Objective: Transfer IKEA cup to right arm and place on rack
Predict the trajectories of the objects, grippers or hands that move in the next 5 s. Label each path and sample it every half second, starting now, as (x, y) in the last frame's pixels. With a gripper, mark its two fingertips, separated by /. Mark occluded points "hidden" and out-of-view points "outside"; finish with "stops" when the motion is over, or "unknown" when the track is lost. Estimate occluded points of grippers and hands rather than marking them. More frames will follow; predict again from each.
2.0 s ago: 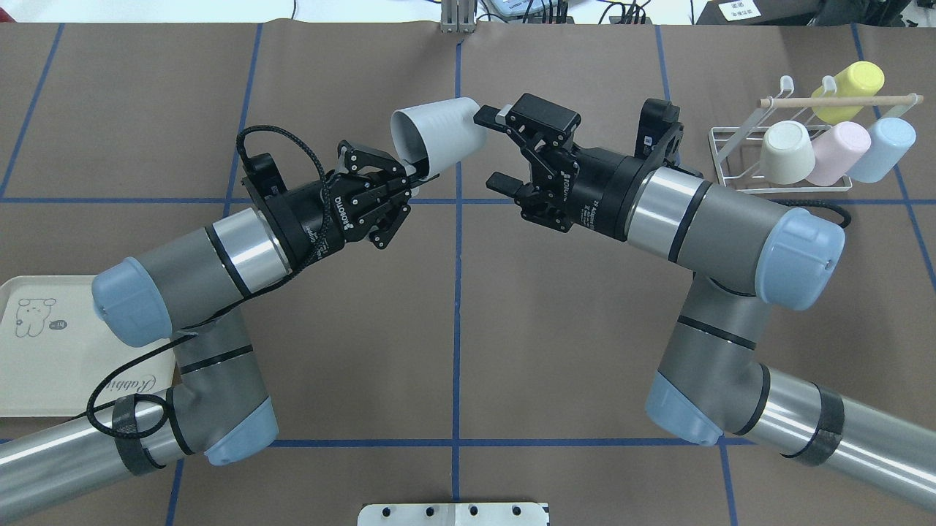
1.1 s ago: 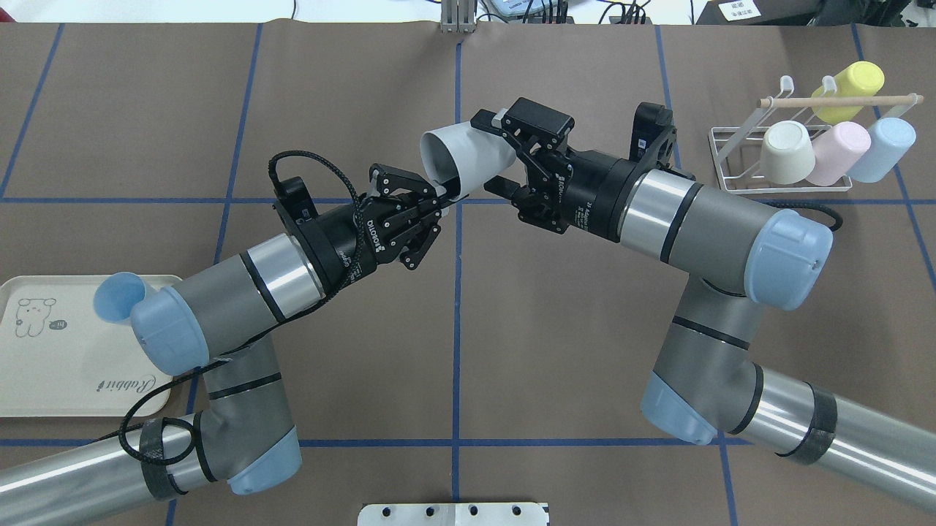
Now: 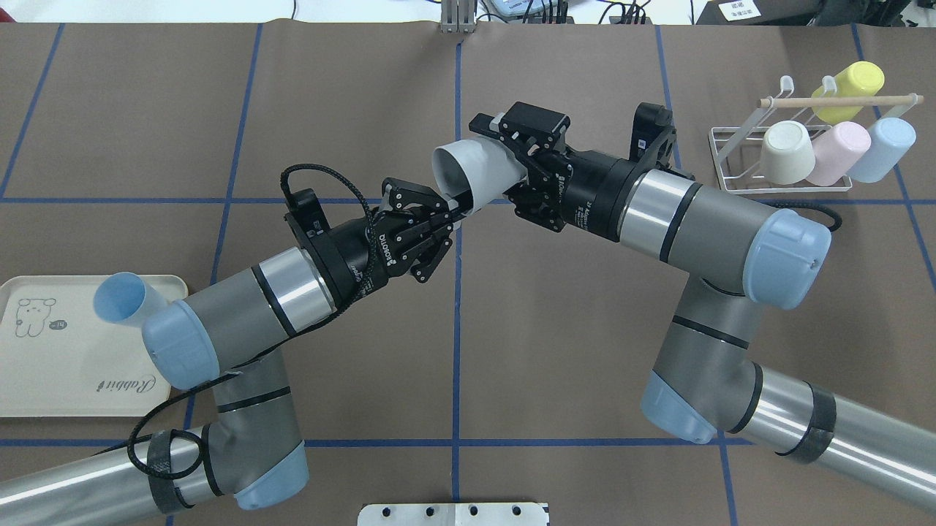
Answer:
grey cup: (481, 171) (507, 143) (532, 115) (561, 85) (613, 45) (674, 14) (739, 4) (790, 8) (817, 19) (827, 30) (831, 43)
robot's left gripper: (475, 199)/(475, 197) (478, 210)/(473, 175) (467, 221)/(456, 160) (432, 203)/(434, 158) (335, 158)/(360, 120) (194, 149)/(239, 121) (63, 177)/(121, 166) (16, 199)/(80, 196) stops
robot's right gripper: (474, 122)/(485, 175) (474, 123)/(483, 166) (502, 90)/(510, 134) (558, 40)/(569, 78) outside/(635, 28) outside outside outside outside (817, 2)/(863, 5) (818, 23)/(864, 25)

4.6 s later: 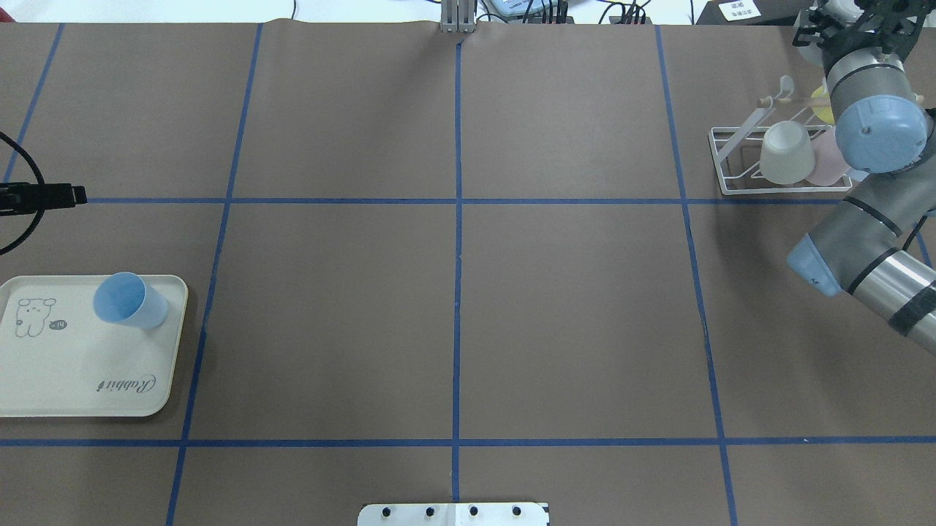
grey cup: (828, 32) (830, 46) (821, 64) (818, 72) (825, 69) (830, 70) (814, 103) stops
robot's left gripper: (16, 197)/(80, 194) (20, 196)/(84, 193) (22, 196)/(85, 193) (26, 195)/(90, 193) (31, 193)/(94, 191) (34, 192)/(97, 190) (35, 191)/(98, 189) (31, 193)/(94, 191) (6, 200)/(71, 201) outside/(55, 239) (12, 254)/(76, 249)
robot's right gripper: (818, 5)/(865, 8) (813, 27)/(859, 30) (802, 46)/(846, 48) (803, 54)/(847, 56) (807, 50)/(852, 52) (817, 47)/(861, 49) (811, 49)/(868, 52) (814, 34)/(876, 38) outside outside outside/(700, 34)

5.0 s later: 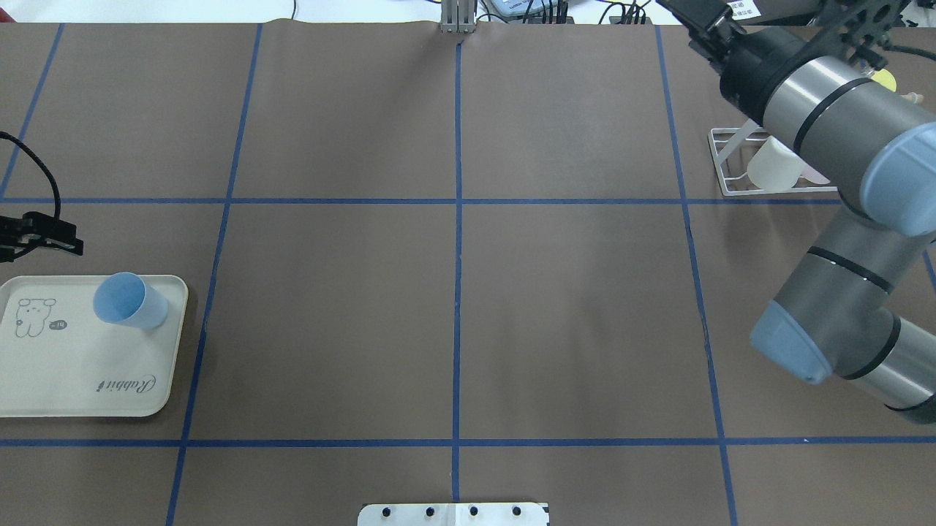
light blue cup: (130, 301) (130, 301) (130, 301) (124, 298) (118, 294) (84, 261) (100, 165) (178, 101) (268, 93) (335, 92) (365, 108)
robot's left gripper: (13, 254)/(77, 249) (54, 280)/(114, 275) (63, 297)/(123, 293) (70, 308)/(124, 304) (91, 315)/(121, 313) (51, 267)/(53, 266) (53, 180)/(54, 179) (155, 119)/(156, 118) (261, 119)/(261, 118) (324, 126)/(324, 124) (358, 148)/(358, 146)
robot's right gripper: outside/(696, 36) (604, 29)/(635, 73) (589, 36)/(620, 80) (574, 46)/(606, 89) (571, 51)/(603, 93) (565, 58)/(598, 99) (528, 75)/(561, 118) (507, 80)/(526, 136) (459, 84)/(479, 143) (433, 84)/(455, 145) (427, 81)/(447, 145)

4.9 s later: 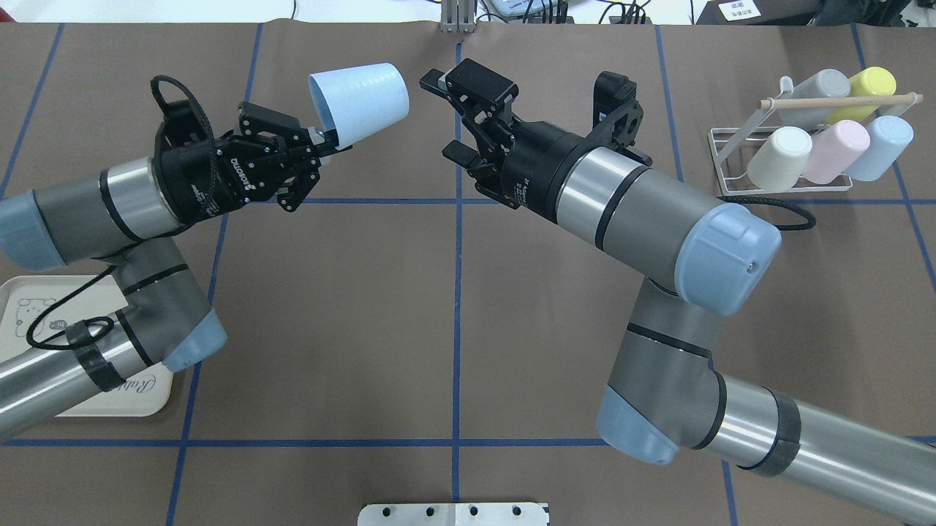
light blue cup: (358, 102) (385, 124) (398, 129) (409, 133) (424, 137) (432, 138) (434, 127) (484, 82) (579, 31) (650, 3) hidden
robot's left gripper: (349, 138)/(348, 137) (379, 163)/(378, 162) (390, 166)/(389, 164) (400, 165)/(400, 164) (418, 172)/(418, 171) (426, 172)/(426, 171) (420, 174)/(410, 148) (396, 180)/(369, 120) (349, 142)/(345, 95) (238, 142)/(269, 118) (70, 142)/(126, 141)
robot's right gripper: (427, 81)/(447, 145) (427, 83)/(447, 147) (426, 86)/(447, 149) (426, 91)/(447, 153) (425, 93)/(446, 154) (424, 94)/(444, 153) (430, 88)/(444, 136) (484, 37)/(497, 84) outside/(607, 1) outside outside

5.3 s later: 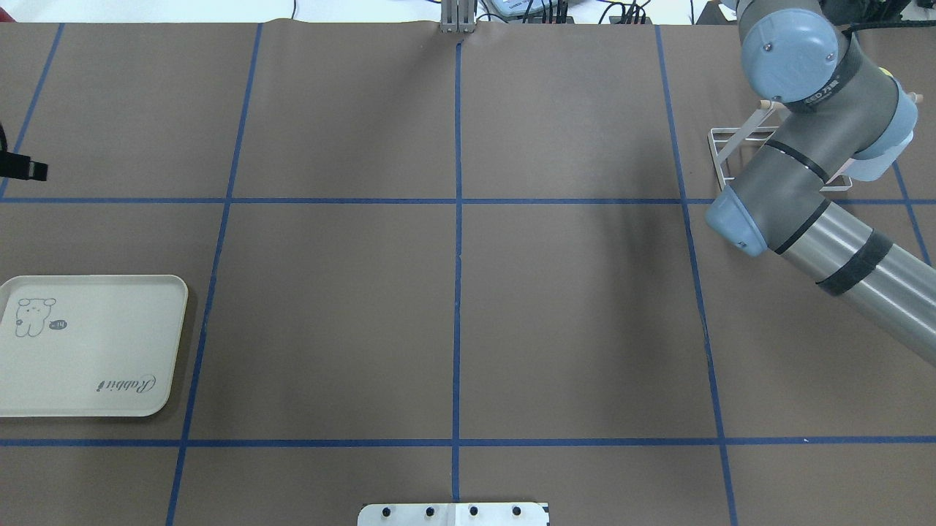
light blue cup: hidden (755, 6) (773, 21) (797, 43) (796, 58) (799, 73) (789, 82) (765, 107) stops
robot's left gripper: outside/(48, 171) outside outside outside outside outside outside outside outside outside outside
robot's right gripper: outside outside (758, 1)/(803, 3) (777, 33)/(823, 34) (772, 48)/(816, 49) (778, 65)/(823, 65) (767, 74)/(811, 74) (756, 78)/(816, 76) (772, 55)/(834, 50) (857, 16)/(920, 9) outside

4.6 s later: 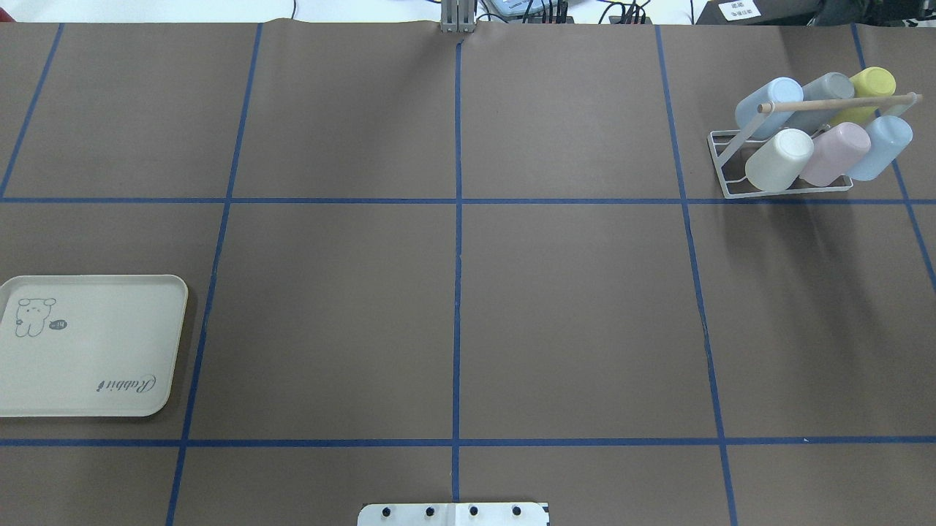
robot's right gripper: (875, 15)/outside outside outside outside outside outside outside outside outside stops

